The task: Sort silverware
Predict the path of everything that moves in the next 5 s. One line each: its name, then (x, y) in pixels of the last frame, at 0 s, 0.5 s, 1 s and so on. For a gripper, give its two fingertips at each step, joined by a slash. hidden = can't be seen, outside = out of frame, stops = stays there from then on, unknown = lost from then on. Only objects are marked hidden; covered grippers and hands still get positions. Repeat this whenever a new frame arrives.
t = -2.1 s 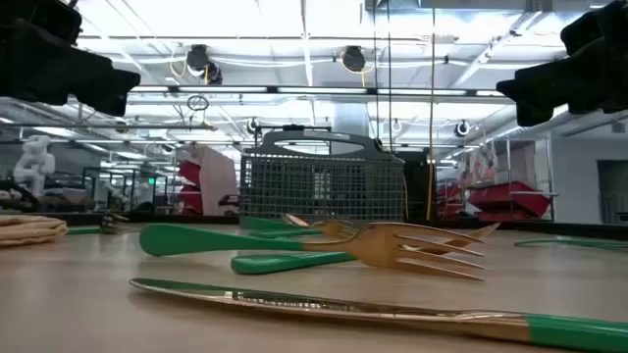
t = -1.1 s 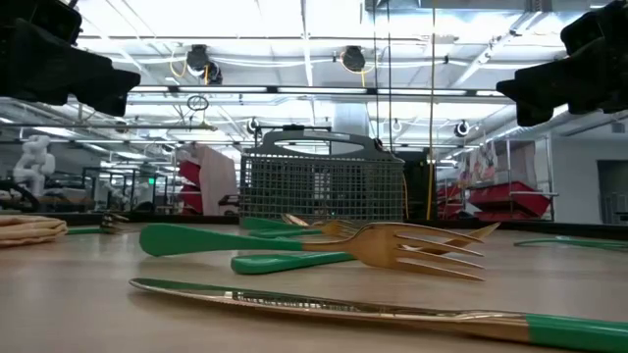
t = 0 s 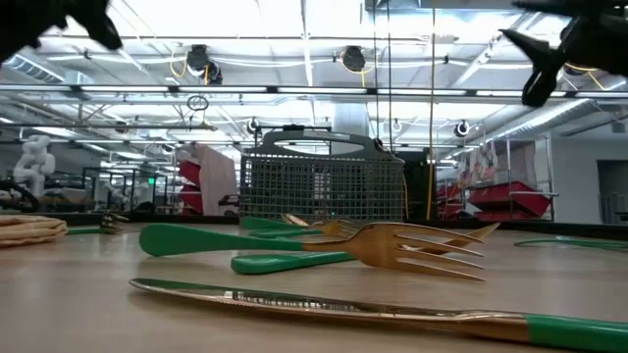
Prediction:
gold fork with green handle: (118, 222) (118, 222) (118, 222) (118, 222) (118, 222) (118, 222) (118, 222) (118, 222) (118, 222) (134, 221) (193, 208)
robot's left gripper: outside outside outside outside (112, 78)/(136, 73) (99, 117)/(128, 117) (93, 167)/(126, 167) (98, 187)/(132, 185) (95, 200)/(129, 200) (110, 229)/(131, 230) (143, 215)/(143, 215)
robot's right gripper: (512, 1)/(500, 24) (500, 26)/(494, 46) outside/(507, 8) outside (504, 14)/(503, 30) (502, 16)/(502, 31) (502, 16)/(501, 31) (502, 16)/(501, 31) (504, 22)/(504, 36) stops

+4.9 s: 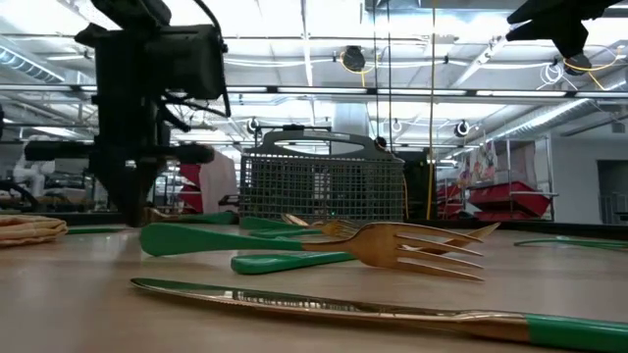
gold fork with green handle: (186, 217) (206, 190) hidden hidden hidden (284, 63) (267, 70) (244, 86) (244, 112) (245, 133) (248, 144)
robot's left gripper: (133, 222)/(134, 222) (182, 166)/(183, 166) (256, 58)/(256, 57) outside outside (268, 73)/(268, 73) (213, 49)/(213, 50) (214, 59)/(214, 59) (230, 82)/(230, 82) (230, 95)/(230, 95) (235, 97)/(232, 100)
robot's right gripper: (504, 22)/(504, 36) (504, 22)/(504, 36) (504, 22)/(503, 36) (504, 22)/(503, 36) (495, 22)/(496, 37) (481, 37)/(483, 50) (467, 36)/(469, 50) stops

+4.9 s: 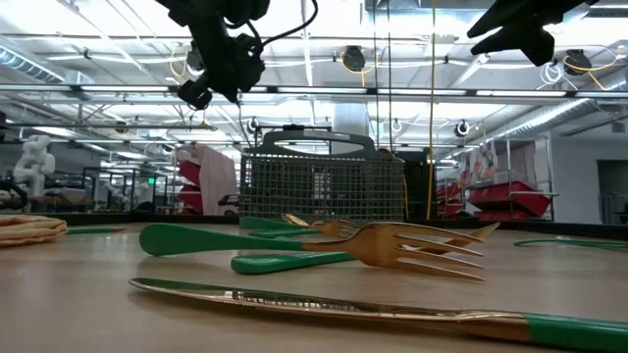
gold fork with green handle: (246, 135) (255, 178) stops
gold knife with green handle: (83, 230) (83, 230) (83, 230) (83, 230) (83, 230) (83, 230) (83, 230) (83, 230) (84, 230) (87, 230) (105, 231)
robot's left gripper: (233, 97)/(232, 99) (235, 90)/(232, 94) (211, 61)/(213, 64) (116, 109)/(122, 109) (87, 157)/(94, 157) (127, 173)/(132, 171) (100, 189)/(114, 190) (61, 204)/(72, 208) (44, 226)/(53, 231) (38, 246)/(41, 249) (50, 236)/(53, 238)
robot's right gripper: (466, 36)/(469, 50) (466, 36)/(469, 50) (466, 36)/(469, 49) (466, 37)/(469, 50) (449, 76)/(453, 87) (440, 88)/(443, 98) (438, 86)/(441, 98) (438, 86)/(441, 98) (437, 84)/(439, 97) (429, 74)/(432, 89) (428, 73)/(432, 89)

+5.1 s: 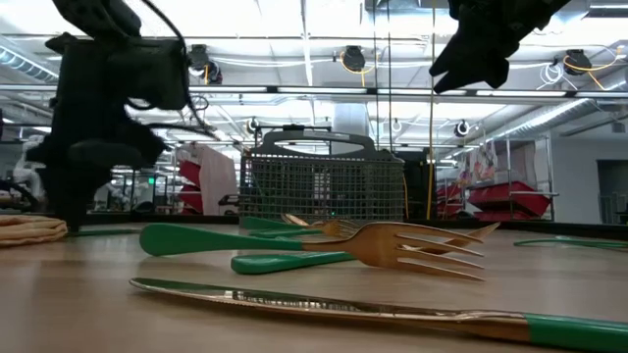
gold knife with green handle: (110, 231) (132, 232) (160, 232) (160, 232) (177, 232) (184, 232) (185, 232) (180, 233) (160, 233) (157, 233) (154, 232)
robot's left gripper: (65, 235)/(67, 236) (95, 235)/(95, 235) (124, 231)/(124, 231) (124, 237)/(124, 237) (141, 223)/(141, 223) (139, 212)/(139, 212) (134, 224)/(134, 224) (106, 245)/(106, 245) (70, 246)/(70, 246) (76, 246)/(76, 246) (87, 213)/(87, 213)
robot's right gripper: (428, 73)/(432, 89) (419, 75)/(423, 90) (355, 117)/(365, 127) (282, 153)/(291, 158) (267, 186)/(274, 185) (271, 190)/(279, 189) (272, 191)/(279, 190) (283, 199)/(289, 197) (283, 201)/(279, 194) (235, 173)/(234, 164) (239, 198)/(239, 189)

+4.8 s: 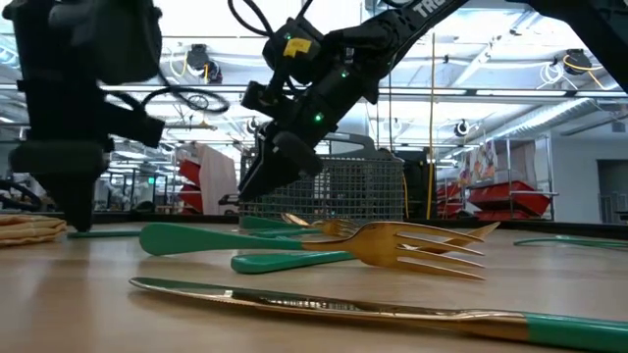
robot's left gripper: (84, 226)/(84, 226) (85, 204)/(85, 204) (68, 195)/(68, 195) (58, 214)/(58, 214) (73, 220)/(73, 220) (66, 237)/(66, 237) stops
robot's right gripper: (238, 197)/(238, 188) (239, 197)/(239, 190) (238, 197)/(238, 189) (238, 197)/(238, 189) (237, 197)/(238, 189) (238, 197)/(237, 188) (194, 220)/(198, 209) (203, 223)/(204, 217) (197, 225)/(200, 218) (200, 243)/(203, 236) (217, 273)/(221, 268)

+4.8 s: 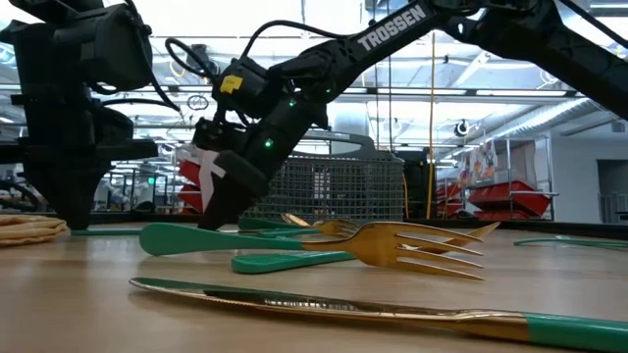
gold knife with green handle: (160, 231) (168, 231) (177, 231) (191, 231) (205, 231) (220, 232) (223, 232) stops
robot's left gripper: (70, 238)/(70, 238) (73, 238)/(73, 238) (83, 235)/(83, 235) (98, 234)/(98, 234) (116, 239)/(116, 239) (126, 239)/(126, 239) (133, 238)/(133, 238) (138, 232)/(138, 232) (119, 193)/(121, 193) (94, 198)/(97, 198) (93, 202)/(95, 203)
robot's right gripper: (209, 261)/(213, 256) (220, 273)/(220, 273) (226, 245)/(227, 245) (259, 229)/(259, 229) (248, 208)/(244, 203) (244, 241)/(240, 233) (253, 273)/(250, 268) (257, 275)/(257, 275) (254, 242)/(254, 242) (275, 215)/(274, 215) (254, 214)/(252, 211)

